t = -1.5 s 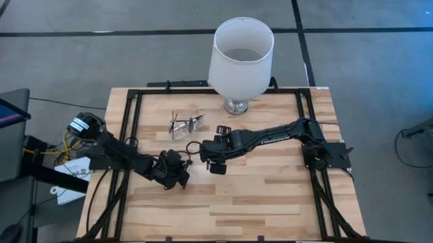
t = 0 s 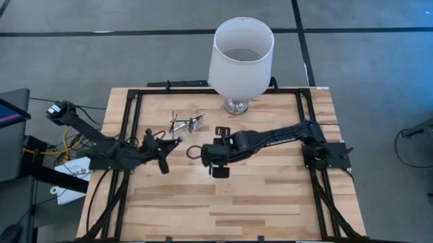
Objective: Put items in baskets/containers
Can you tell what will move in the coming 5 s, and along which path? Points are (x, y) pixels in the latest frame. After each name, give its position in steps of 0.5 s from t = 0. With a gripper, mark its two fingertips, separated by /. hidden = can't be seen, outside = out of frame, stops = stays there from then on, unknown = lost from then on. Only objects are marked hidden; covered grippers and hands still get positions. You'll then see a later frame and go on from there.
small light gray eraser: (180, 139) (180, 137) (180, 135) (180, 135) (181, 134) (183, 134) (184, 132) (184, 132) (185, 130) (183, 126) (189, 117)
robot's left gripper: (178, 141)/(179, 143) (175, 136)/(176, 137) (177, 137)/(178, 139) (177, 137)/(178, 138) (177, 137)/(178, 139) (181, 136)/(182, 138) (180, 133)/(181, 135) (181, 134)/(182, 136) (181, 132)/(182, 134) (178, 122)/(182, 128) (169, 115)/(176, 121)
robot's right gripper: (214, 155)/(214, 148) (210, 131)/(211, 125) (193, 140)/(192, 135) (185, 143)/(184, 136) (184, 137)/(184, 127) (182, 135)/(183, 126) (183, 134)/(185, 125) (183, 134)/(183, 130) (183, 132)/(183, 132) (185, 124)/(185, 124) (190, 116)/(190, 116)

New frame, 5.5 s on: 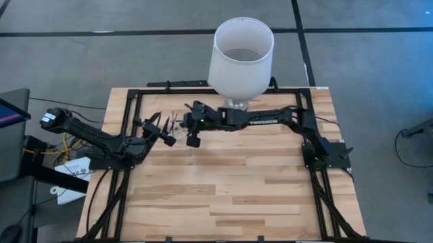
robot's left gripper: (162, 112)/(169, 117) (161, 112)/(167, 116) (160, 112)/(165, 116) (153, 123)/(155, 127) (162, 154)/(161, 158) (157, 142)/(156, 147) (163, 141)/(162, 145) (168, 139)/(168, 143) stops
robot's right gripper: (182, 125)/(182, 125) (181, 124)/(181, 122) (189, 126)/(191, 118) (234, 126)/(235, 117) (272, 140)/(271, 133) (283, 140)/(282, 132) (275, 148)/(274, 141) (275, 149)/(274, 142) (273, 149)/(272, 141) stops

